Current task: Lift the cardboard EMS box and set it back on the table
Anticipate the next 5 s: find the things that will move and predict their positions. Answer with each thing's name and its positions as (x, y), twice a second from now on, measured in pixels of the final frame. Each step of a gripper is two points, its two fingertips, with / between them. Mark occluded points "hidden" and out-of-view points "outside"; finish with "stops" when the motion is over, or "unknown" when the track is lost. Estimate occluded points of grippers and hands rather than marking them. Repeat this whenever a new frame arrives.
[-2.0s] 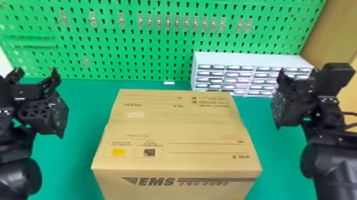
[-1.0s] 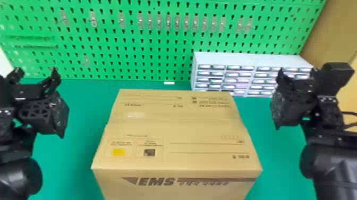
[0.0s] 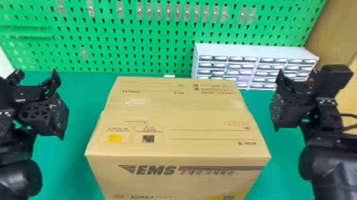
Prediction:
cardboard EMS box: (177, 145) (177, 137) (178, 134) (178, 134) (178, 134) (178, 134) (178, 134) (161, 131) (165, 131) stops
left gripper: (20, 70)/(55, 69) (21, 70)/(55, 69) (19, 70)/(54, 70) (13, 72)/(48, 71) (19, 71)/(55, 73) (24, 71)/(59, 74) (36, 69)/(71, 71) (45, 64)/(78, 68) (52, 65)/(85, 69) (56, 67)/(88, 70) (53, 64)/(86, 67)
right gripper: (281, 70)/(313, 69) (280, 69)/(313, 69) (282, 69)/(315, 69) (288, 73)/(320, 76) (283, 80)/(315, 82) (279, 80)/(310, 81) (257, 78)/(287, 79) (237, 78)/(267, 75) (242, 75)/(271, 74) (241, 73)/(270, 71) (240, 71)/(270, 69)

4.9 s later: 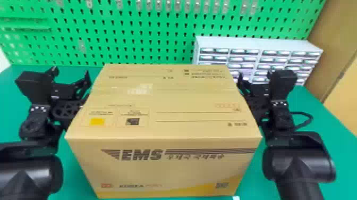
cardboard EMS box: (166, 130) (160, 121) (158, 115) (157, 113) (158, 113) (158, 115) (159, 118) (161, 124) (162, 130) (166, 132) (171, 133)
left gripper: (56, 67)/(88, 70) (43, 51)/(78, 54) (35, 40)/(71, 43) (34, 38)/(71, 42) (35, 38)/(71, 42) (35, 40)/(72, 43) (38, 48)/(74, 50) (43, 59)/(76, 60) (47, 69)/(79, 70) (43, 74)/(75, 74) (33, 74)/(66, 74)
right gripper: (240, 73)/(269, 71) (240, 63)/(270, 60) (240, 54)/(272, 51) (240, 53)/(272, 50) (240, 53)/(272, 50) (240, 54)/(272, 51) (240, 60)/(271, 57) (239, 69)/(269, 66) (238, 77)/(267, 75) (247, 82)/(277, 80) (264, 83)/(296, 82)

